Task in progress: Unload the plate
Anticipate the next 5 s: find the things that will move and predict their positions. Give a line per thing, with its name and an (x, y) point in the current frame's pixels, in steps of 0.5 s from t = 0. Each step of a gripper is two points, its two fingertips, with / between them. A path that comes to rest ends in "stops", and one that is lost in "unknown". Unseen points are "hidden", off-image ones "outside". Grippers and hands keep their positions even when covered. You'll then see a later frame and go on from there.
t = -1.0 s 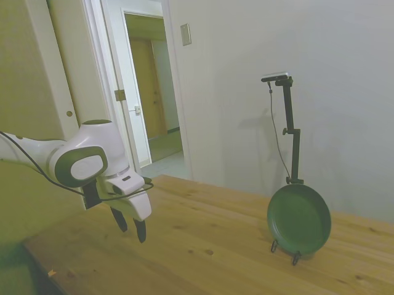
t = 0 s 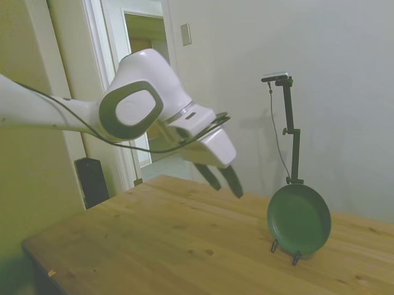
green plate: (299, 219) (299, 219) (299, 219) (299, 219) (299, 219) (299, 219) (299, 219) (299, 219) (303, 220) (299, 203) (293, 181)
black wire plate stand: (292, 230) (292, 230) (292, 230) (292, 230) (292, 230) (292, 230) (292, 230) (292, 230) (296, 231) (300, 232) (303, 233)
gripper: (240, 196)/(221, 189) (308, 181)/(283, 174) (324, 177)/(302, 167) (309, 171)/(289, 159) (298, 180)/(282, 166) (297, 189)/(282, 175) (300, 194)/(285, 179) (300, 195)/(288, 183) (298, 193)/(291, 186) (295, 190)/(294, 189) (293, 173)/(293, 173)

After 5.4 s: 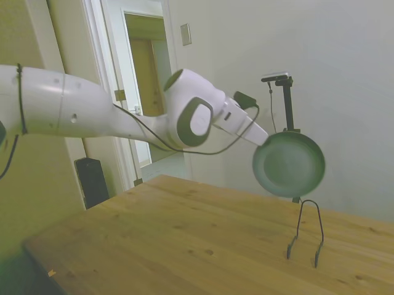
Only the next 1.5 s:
green plate: (289, 164) (271, 191) (258, 213) (261, 214)
gripper: (267, 141)/(267, 141) (238, 170)/(238, 170) (248, 195)/(248, 195) (251, 198)/(250, 198)

